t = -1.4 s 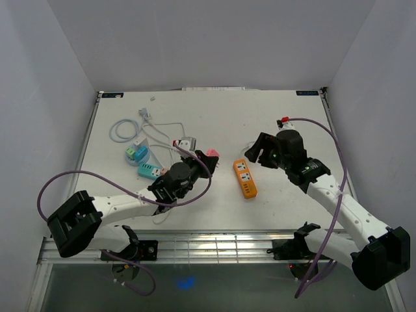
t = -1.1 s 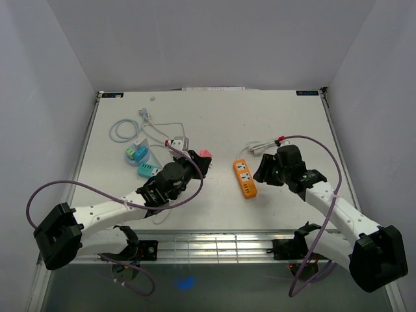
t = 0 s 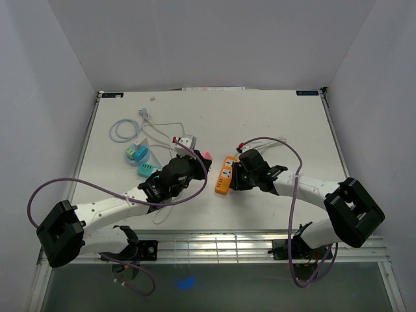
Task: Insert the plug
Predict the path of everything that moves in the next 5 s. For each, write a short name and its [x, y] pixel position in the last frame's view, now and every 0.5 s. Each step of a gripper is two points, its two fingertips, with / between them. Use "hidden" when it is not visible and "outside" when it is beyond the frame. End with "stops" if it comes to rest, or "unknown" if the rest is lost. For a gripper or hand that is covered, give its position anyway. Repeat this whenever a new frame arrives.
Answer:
pink plug: [206, 158] [221, 158] [229, 155] hidden hidden hidden hidden hidden hidden hidden hidden
robot's left gripper: [207, 160]/[210, 160] [222, 158]/[226, 160] [231, 152]/[234, 154] [231, 153]/[235, 154] [234, 155]/[237, 157] stops
robot's right gripper: [230, 185]/[235, 184] [250, 165]/[255, 165] [255, 163]/[259, 164] [255, 163]/[259, 163] [256, 165]/[260, 165] stops

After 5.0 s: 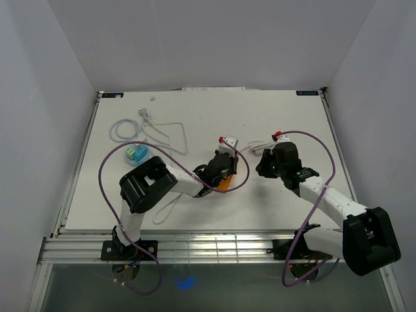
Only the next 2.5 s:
robot's left gripper: [233, 157]/[237, 158] [231, 157]/[235, 157] [227, 157]/[236, 159] [222, 158]/[238, 163] [209, 147]/[228, 152] [171, 158]/[190, 158]
robot's right gripper: [257, 167]/[261, 168] [257, 167]/[261, 168] [256, 163]/[261, 164] [256, 164]/[262, 164] [250, 159]/[268, 158] [258, 150]/[278, 149]

